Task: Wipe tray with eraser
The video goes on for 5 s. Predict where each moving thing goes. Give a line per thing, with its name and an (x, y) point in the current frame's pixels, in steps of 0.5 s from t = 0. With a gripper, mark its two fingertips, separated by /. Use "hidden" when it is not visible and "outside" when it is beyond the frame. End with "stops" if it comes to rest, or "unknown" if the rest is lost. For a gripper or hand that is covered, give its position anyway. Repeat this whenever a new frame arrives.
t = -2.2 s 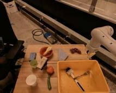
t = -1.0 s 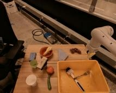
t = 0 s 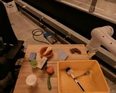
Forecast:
robot's right gripper: (89, 58)/(85, 50) (84, 56)/(79, 48) (72, 56)/(66, 49) (65, 58)/(57, 51) (61, 56)/(56, 52) (52, 57)/(42, 52) (47, 61)/(33, 57) (47, 62)/(33, 58) (48, 62)/(35, 58) (49, 63)/(37, 59) (48, 63)/(40, 60)

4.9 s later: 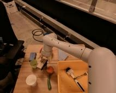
whiteboard eraser: (42, 63) (43, 63) (43, 60) (48, 56) (55, 56) (60, 57) (66, 57) (76, 59) (81, 62) (83, 65) (86, 71)
robot's right gripper: (49, 63)/(39, 60) (46, 62)/(42, 61) (45, 59)/(42, 58) (51, 54)/(48, 52) (60, 55)/(57, 52) (60, 54)/(57, 52) (68, 55)/(66, 53) (81, 59)/(79, 56) (85, 61)/(83, 58) (86, 63)/(84, 60) (90, 72)/(89, 69)

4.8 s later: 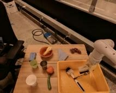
whiteboard eraser: (86, 69) (88, 73) (87, 73) (90, 79) (90, 80) (88, 81) (88, 81) (89, 82) (86, 79) (86, 81) (86, 82)
robot's right gripper: (89, 69)/(87, 66) (91, 74)/(89, 70) (91, 74)/(89, 70) (93, 80)/(92, 76) (92, 81)/(91, 77) (91, 81)/(90, 77) (90, 83)/(89, 80) (92, 82)/(90, 79) (90, 79)/(89, 76) (88, 82)/(87, 79) (90, 82)/(89, 78)

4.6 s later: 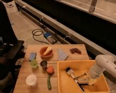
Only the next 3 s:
whiteboard eraser: (86, 82) (86, 82) (86, 81) (86, 81) (87, 79) (88, 78) (88, 83)
robot's right gripper: (89, 82)/(87, 79) (91, 81)/(90, 78) (89, 80)/(88, 76) (90, 83)/(89, 79) (94, 81)/(93, 77) (91, 79)/(90, 76) (91, 83)/(90, 80)

